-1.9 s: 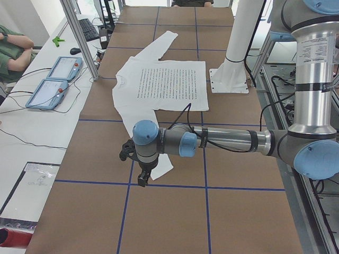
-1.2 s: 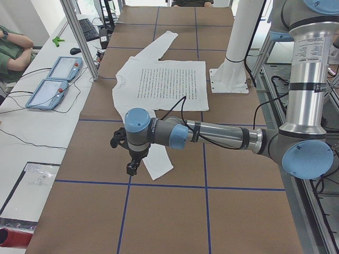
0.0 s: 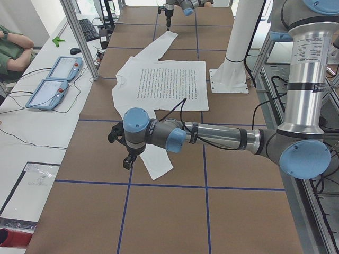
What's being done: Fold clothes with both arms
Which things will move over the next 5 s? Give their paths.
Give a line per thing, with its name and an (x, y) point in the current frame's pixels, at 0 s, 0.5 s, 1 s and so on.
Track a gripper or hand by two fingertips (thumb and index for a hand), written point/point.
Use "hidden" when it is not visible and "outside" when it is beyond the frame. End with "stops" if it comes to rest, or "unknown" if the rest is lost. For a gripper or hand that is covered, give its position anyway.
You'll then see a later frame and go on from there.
robot's right gripper: (169, 31)/(168, 27) (169, 33)/(169, 28) (168, 34)/(168, 30) (168, 34)/(168, 32) (168, 33)/(168, 33) (165, 32)/(165, 32) (152, 33)/(153, 33) (138, 36)/(138, 36) (140, 57)/(140, 57) (144, 75)/(144, 75) (150, 80)/(150, 80)

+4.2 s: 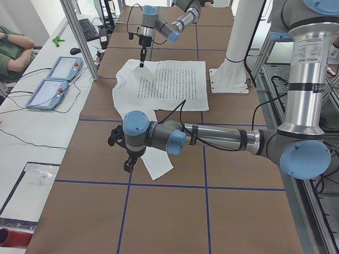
human hand (with wristwatch) on the left: outside outside outside outside outside outside outside outside outside (3, 29)/(1, 27) (8, 25)/(7, 23)
robot's left gripper: (131, 168)/(141, 152) (131, 169)/(141, 153) (131, 170)/(141, 154) (131, 170)/(141, 154) (130, 170)/(140, 153) (129, 169)/(135, 151) (146, 170)/(146, 153) (156, 176)/(154, 160) (159, 180)/(157, 165) stops
robot's right gripper: (142, 68)/(142, 68) (148, 78)/(148, 78) (151, 82)/(151, 82) (148, 86)/(148, 86) (148, 87)/(148, 84) (147, 80)/(148, 75) (151, 58)/(152, 52) (159, 41)/(158, 34) (163, 38)/(162, 32) stops

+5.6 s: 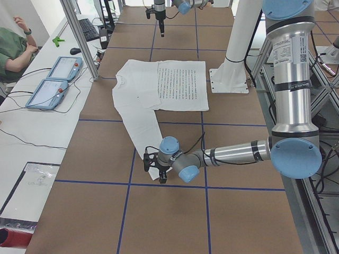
white long-sleeved shirt: (155, 98) (155, 98) (155, 98) (155, 97) (157, 93) (158, 89) (159, 87) stops
human hand (with wristwatch) on the left: (15, 21)/(14, 17) (11, 25)/(10, 21) (10, 25)/(10, 22) stops
human hand (bare wrist) on the right: (32, 46)/(38, 49) (33, 47)/(39, 50) (33, 47)/(39, 50) (33, 47)/(39, 50) (33, 47)/(39, 50) (33, 47)/(39, 50) (33, 47)/(39, 50) (33, 47)/(39, 50) (33, 47)/(39, 50) (37, 44)/(42, 46) (42, 40)/(46, 40)
robot's left gripper: (161, 180)/(160, 166) (160, 178)/(160, 169) (160, 172)/(160, 169) (160, 156)/(160, 155) (155, 124)/(155, 123) (148, 79)/(148, 78) (148, 46)/(148, 46) (151, 50)/(151, 50) (154, 56)/(154, 55) (160, 57)/(159, 57) (159, 63)/(158, 53)
robot's right gripper: (163, 37)/(162, 31) (163, 37)/(162, 31) (162, 36)/(162, 30) (163, 35)/(162, 29) (166, 33)/(165, 27) stops

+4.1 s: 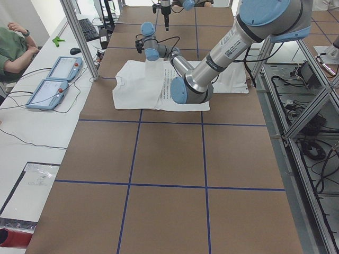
green-handled reacher tool: (68, 23) (68, 23) (68, 23) (68, 23) (68, 23) (66, 23) (52, 18) (38, 15) (29, 18) (20, 21) (17, 23)
human hand (with wristwatch) on the left: (8, 27)/(8, 24) (8, 27)/(8, 24) (8, 27)/(8, 24) (8, 27)/(8, 24) (9, 26)/(8, 23) (10, 25)/(9, 21) (11, 21)/(11, 17) (12, 17)/(13, 14) stops
human hand (bare wrist) on the right: (33, 47)/(39, 50) (38, 43)/(43, 44) (43, 40)/(47, 38) (48, 38)/(52, 35) (54, 41)/(59, 39) (53, 41)/(57, 40) (42, 35)/(47, 35) (33, 30)/(38, 30) outside outside outside
robot's left gripper: (156, 56)/(156, 56) (160, 59)/(159, 55) (159, 64)/(157, 53) (158, 71)/(158, 60) (165, 81)/(167, 70) (171, 85)/(174, 74) stops
robot's right gripper: (168, 31)/(167, 25) (168, 31)/(167, 26) (167, 32)/(166, 26) (168, 34)/(169, 29) (182, 48)/(183, 42) (198, 60)/(198, 54) (201, 65)/(201, 58) (201, 65)/(201, 58) (201, 65)/(201, 59) (201, 65)/(201, 61) (201, 64)/(201, 63)

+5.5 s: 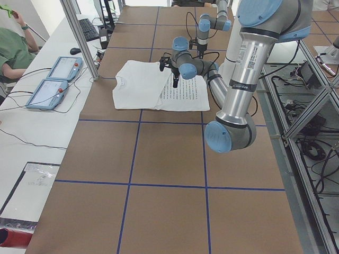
white long-sleeved shirt: (160, 86) (160, 86) (160, 86) (160, 86) (160, 86) (160, 86) (160, 86) (160, 85) (160, 85) (167, 83) (173, 82)
green-handled reacher tool: (23, 24) (24, 25) (25, 27) (26, 28) (26, 29) (27, 26) (32, 16) (31, 13) (30, 12) (31, 16) (32, 20)
human hand (with wristwatch) on the left: (12, 14)/(10, 11) (13, 14)/(11, 11) (13, 15)/(11, 11) (14, 15)/(12, 11) (14, 15)/(12, 11) (14, 16)/(13, 11) (15, 17)/(16, 12) (15, 16)/(16, 12) (15, 16)/(16, 11) (18, 17)/(19, 12) (21, 17)/(22, 13)
robot's left gripper: (175, 87)/(176, 76) (189, 97)/(187, 86) (200, 107)/(198, 97) (208, 109)/(204, 101) (208, 111)/(205, 104) (208, 112)/(205, 106) (207, 111)/(206, 108) (207, 108)/(207, 108) (209, 100)/(209, 99) (214, 92)/(214, 92) (223, 83)/(223, 82)
robot's right gripper: (201, 63)/(201, 63) (200, 62)/(200, 62) (199, 62)/(199, 62) (199, 62)/(199, 62) (198, 61)/(198, 61) (198, 61)/(198, 61) (198, 61)/(198, 61) (197, 60)/(197, 60) (196, 56)/(196, 56) (203, 47)/(203, 47) (210, 41)/(210, 40)

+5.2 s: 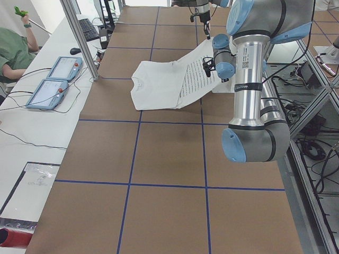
white long-sleeved shirt: (176, 81) (170, 83) (163, 84) (161, 84) (159, 85) (157, 85) (156, 85) stops
green-handled reacher tool: (33, 22) (33, 23) (33, 22) (36, 11) (34, 19) (33, 23) (33, 22) (34, 21) (34, 21) (31, 24) (29, 25)
robot's left gripper: (223, 82)/(223, 81) (208, 83)/(208, 83) (184, 84)/(184, 83) (165, 87)/(165, 87) (152, 93)/(152, 93) (144, 99)/(144, 98) (139, 101)/(139, 101) (137, 102)/(137, 102) (137, 103)/(136, 100) (136, 106)/(134, 96) (137, 103)/(134, 92)
robot's right gripper: (208, 39)/(208, 39) (196, 38)/(196, 38) (176, 37)/(176, 37) (163, 41)/(163, 41) (156, 47)/(156, 47) (148, 51)/(148, 51) (143, 54)/(143, 53) (142, 55)/(142, 55) (143, 57)/(144, 56) (145, 56)/(149, 52) (163, 57)/(166, 52)

